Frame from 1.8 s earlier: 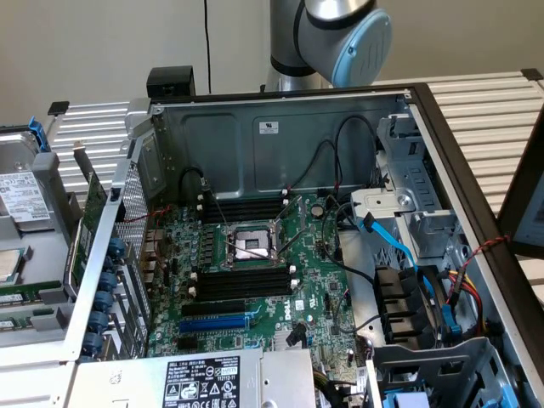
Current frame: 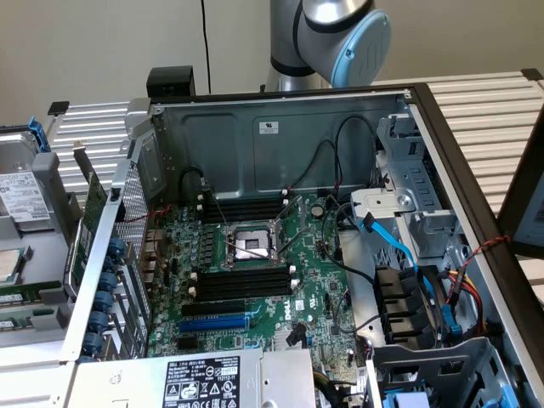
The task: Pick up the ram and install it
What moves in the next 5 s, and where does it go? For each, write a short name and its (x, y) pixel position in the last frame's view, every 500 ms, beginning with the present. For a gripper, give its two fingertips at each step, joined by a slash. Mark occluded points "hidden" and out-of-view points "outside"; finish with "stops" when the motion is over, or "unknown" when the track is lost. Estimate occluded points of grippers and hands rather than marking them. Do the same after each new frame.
black two-finger gripper: outside outside outside outside (0, 295)/(8, 271) (1, 298)/(9, 274) (3, 303)/(11, 279) (5, 308)/(12, 285) (8, 313)/(14, 292) (12, 319)/(17, 300) (16, 322)/(18, 311)

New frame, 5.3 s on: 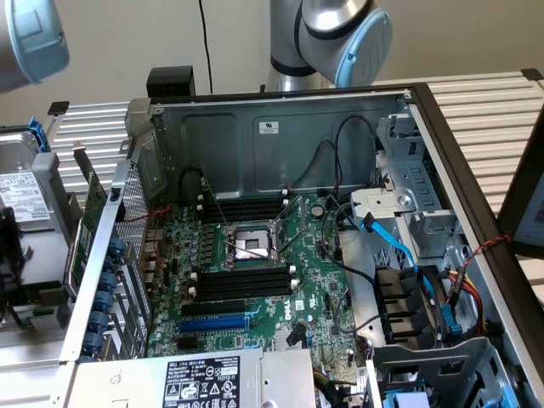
green RAM stick: (8, 322) (6, 313) (4, 305) (2, 296) (0, 283) (0, 268) (0, 252) (0, 235) (0, 217) (0, 199) (2, 181)
black two-finger gripper: (18, 325)/(20, 317) (14, 316)/(16, 309) (10, 307)/(12, 301) (6, 298)/(8, 292) (1, 286)/(2, 281) outside outside outside outside outside (7, 185)/(9, 180)

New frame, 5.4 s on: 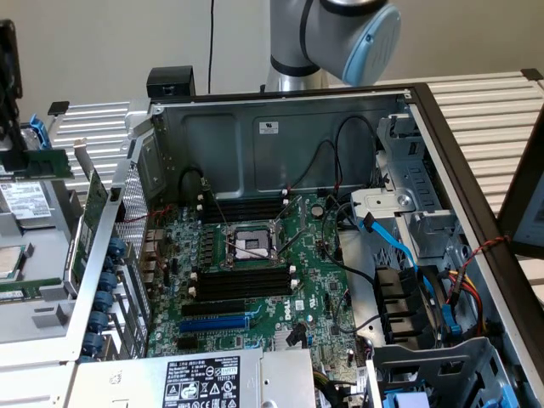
green RAM stick: (5, 166) (22, 151) (41, 144) (62, 141) (84, 139) (106, 137) (130, 135) (152, 134) (175, 133) (196, 133) (211, 132)
black two-finger gripper: (14, 171)/(17, 166) (31, 157)/(33, 152) (51, 149)/(54, 144) (74, 146)/(76, 141) (97, 144)/(99, 139) (120, 142)/(122, 137) (143, 141)/(145, 135) (166, 140)/(168, 134) (190, 138)/(191, 133) (211, 138)/(212, 133) (225, 137)/(226, 132)

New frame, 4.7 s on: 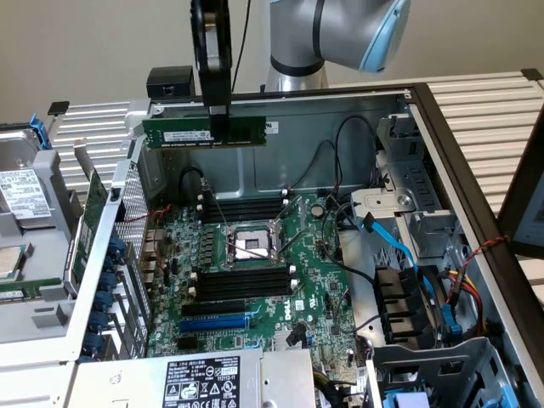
green RAM stick: (205, 133) (215, 131) (225, 129) (226, 134) (227, 141) (228, 149) (229, 157) (230, 163) (231, 169) (232, 174) (233, 180)
black two-finger gripper: (219, 138)/(220, 133) (229, 136)/(230, 131) (240, 135)/(240, 130) (240, 139)/(240, 134) (241, 146)/(241, 141) (242, 153)/(242, 148) (243, 161)/(243, 156) (244, 167)/(244, 162) (245, 172)/(245, 167) (245, 178)/(245, 173) (246, 184)/(246, 179)

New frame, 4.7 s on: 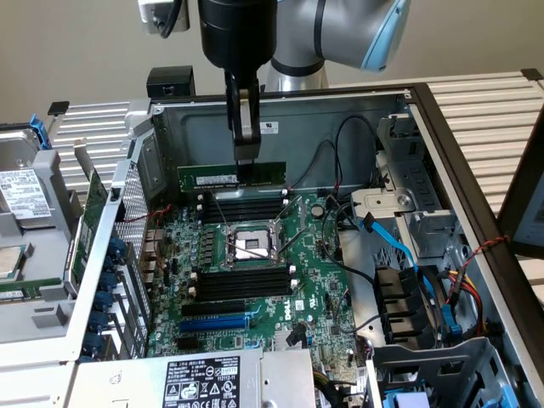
green RAM stick: (232, 177) (233, 182) (235, 188) (236, 194) (237, 200) (237, 207) (238, 211) (239, 216) (239, 225) (240, 236) (241, 252)
black two-finger gripper: (246, 180)/(246, 175) (247, 186)/(247, 181) (247, 192)/(247, 186) (248, 197)/(248, 192) (249, 204)/(249, 199) (249, 210)/(249, 205) (250, 214)/(250, 209) (250, 220)/(250, 215) (250, 229)/(250, 224) (251, 241)/(251, 235) (253, 255)/(253, 250)

